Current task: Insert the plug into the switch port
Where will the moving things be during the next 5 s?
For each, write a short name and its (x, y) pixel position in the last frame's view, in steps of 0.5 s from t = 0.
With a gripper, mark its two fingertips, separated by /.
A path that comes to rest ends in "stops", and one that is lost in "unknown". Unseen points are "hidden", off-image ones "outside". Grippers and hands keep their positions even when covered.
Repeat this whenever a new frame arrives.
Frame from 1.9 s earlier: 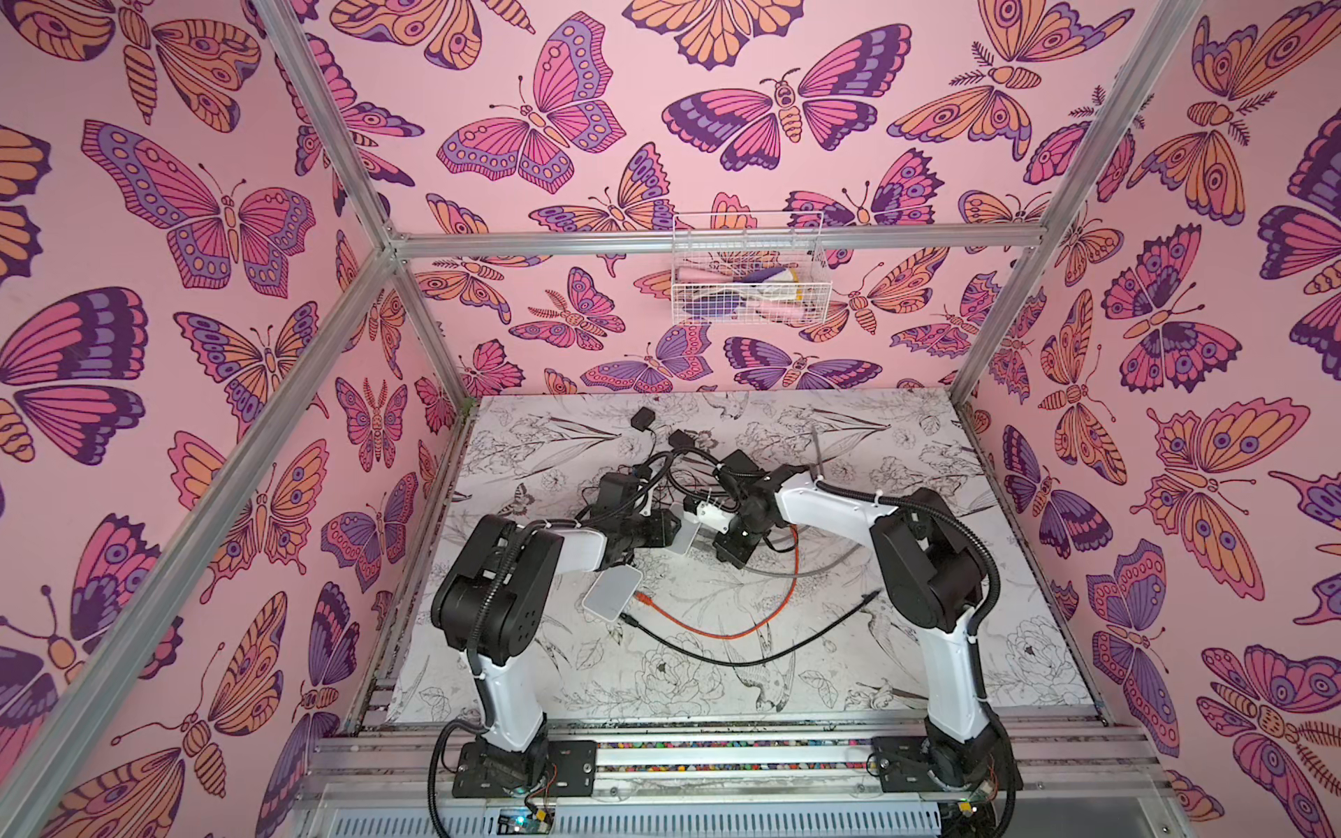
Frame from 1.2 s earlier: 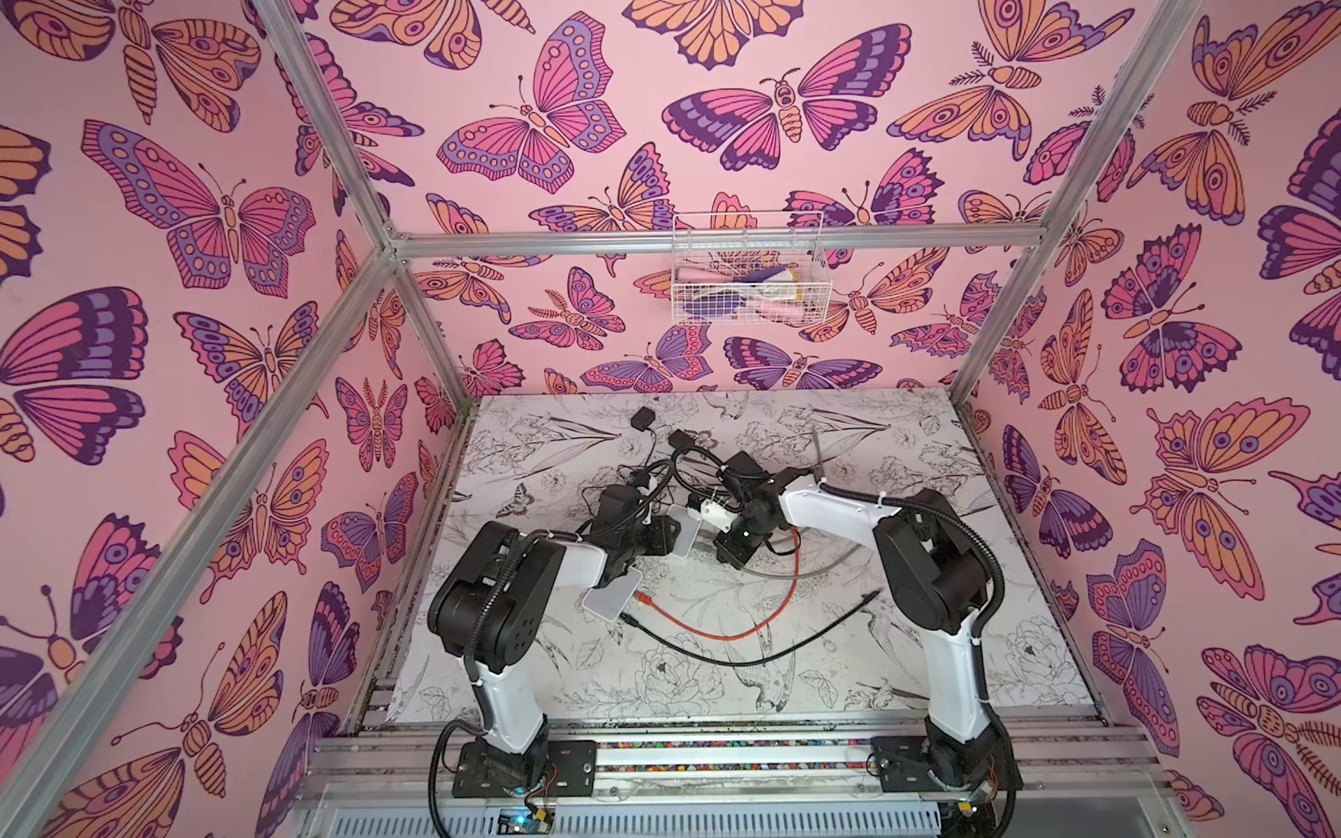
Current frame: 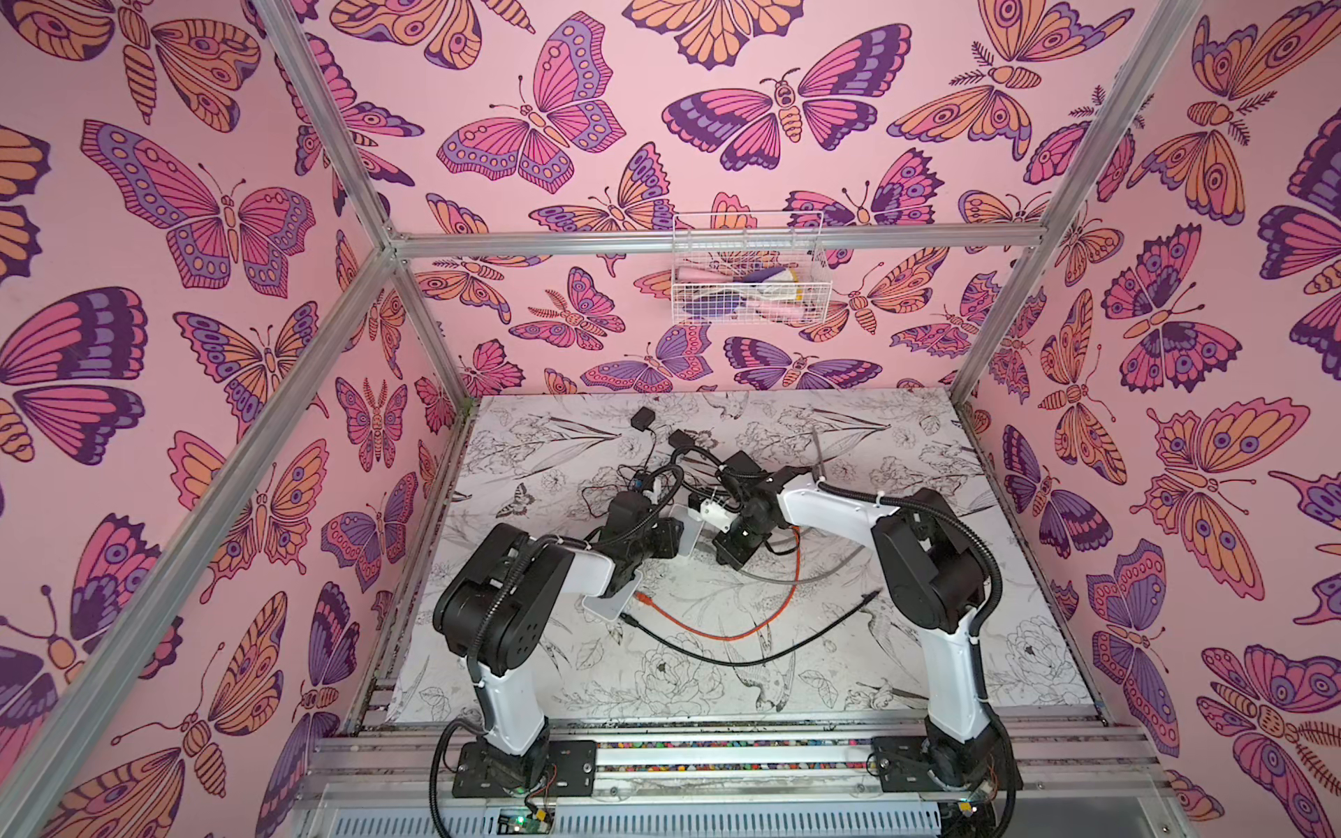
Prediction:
robot's right gripper: (716, 560)/(717, 559) (716, 560)/(717, 559) (716, 560)/(717, 559) (720, 560)/(721, 559) (716, 537)/(723, 526) (739, 555)/(751, 538) (736, 558)/(747, 544) (726, 553)/(730, 547) stops

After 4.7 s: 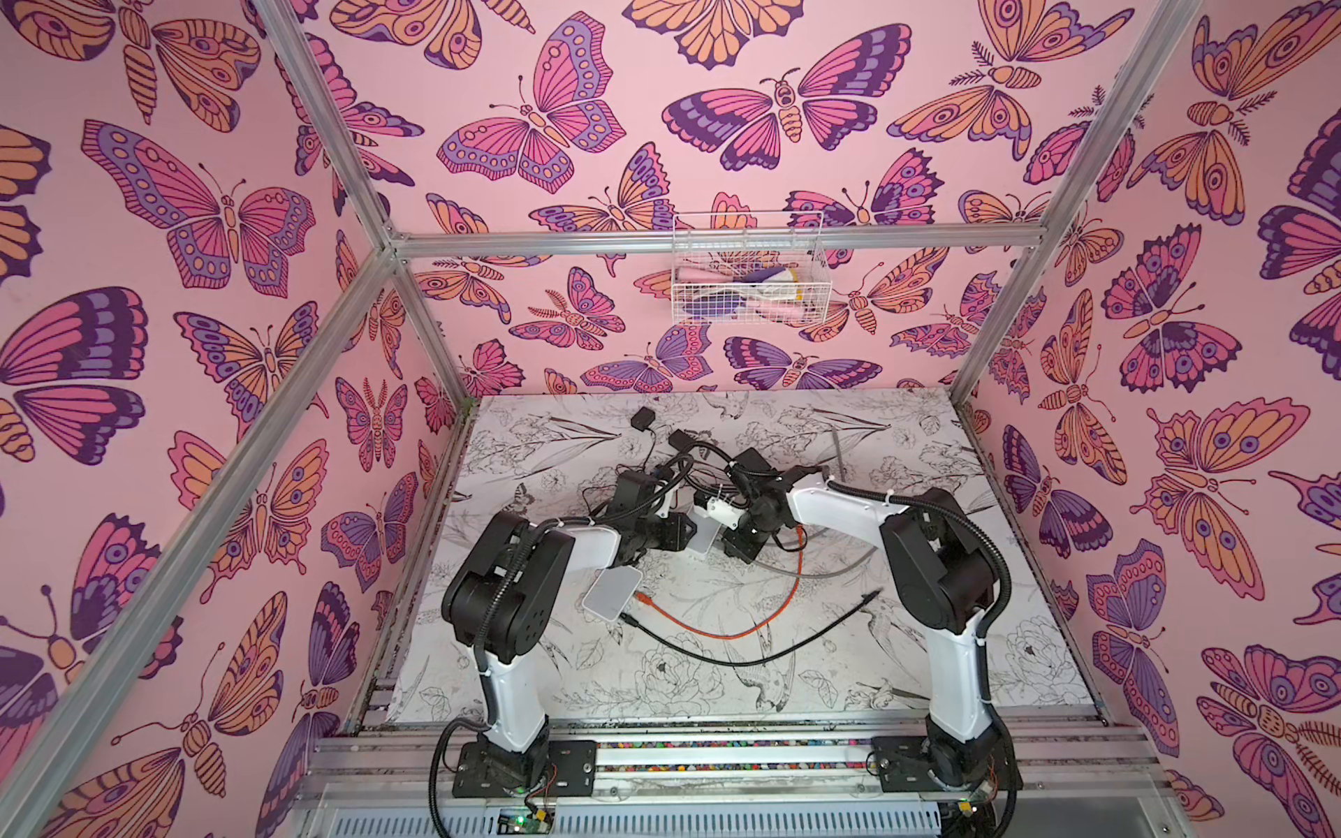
robot's left gripper: (685, 531)/(700, 533) (672, 524)/(692, 525) (644, 501)/(668, 502) (585, 492)/(616, 492) (535, 513)/(570, 509) (518, 538)/(553, 534) (516, 572)/(551, 569) (514, 567)/(555, 562) (511, 560)/(554, 554) (510, 546)/(566, 539) (504, 540)/(560, 530)
robot's right gripper: (725, 553)/(728, 549) (724, 532)/(727, 528) (738, 535)/(746, 525) (774, 487)/(793, 473) (870, 493)/(901, 490) (923, 536)/(956, 541) (921, 563)/(955, 567) (913, 563)/(950, 568) (908, 552)/(946, 557) (898, 532)/(936, 537) (879, 524)/(938, 528)

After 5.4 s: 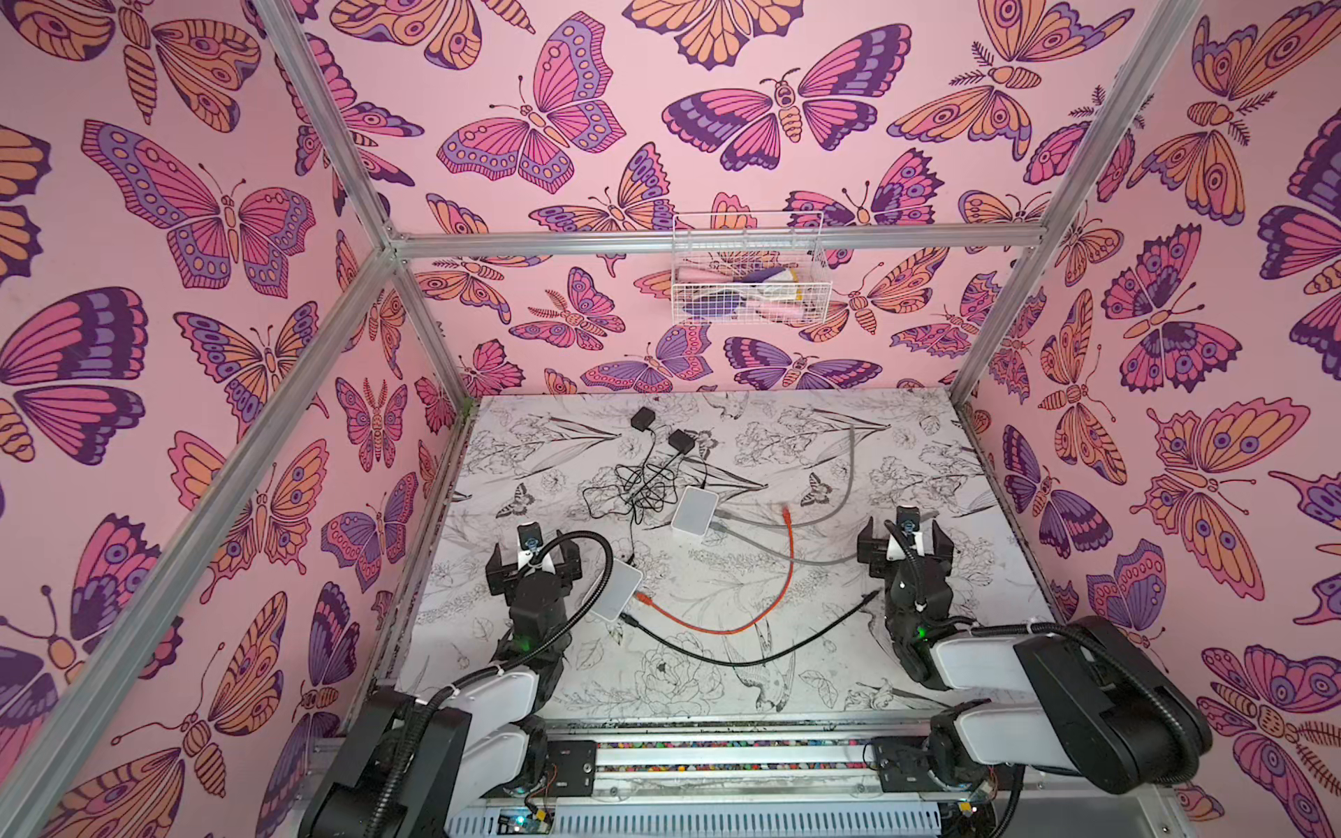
robot's left gripper: (498, 546)/(555, 533) (505, 544)/(562, 534) (515, 537)/(571, 532) (526, 534)/(581, 533) (532, 529)/(585, 532) (533, 526)/(586, 529) (521, 512)/(573, 510) (519, 515)/(570, 512) (534, 513)/(583, 516) stops

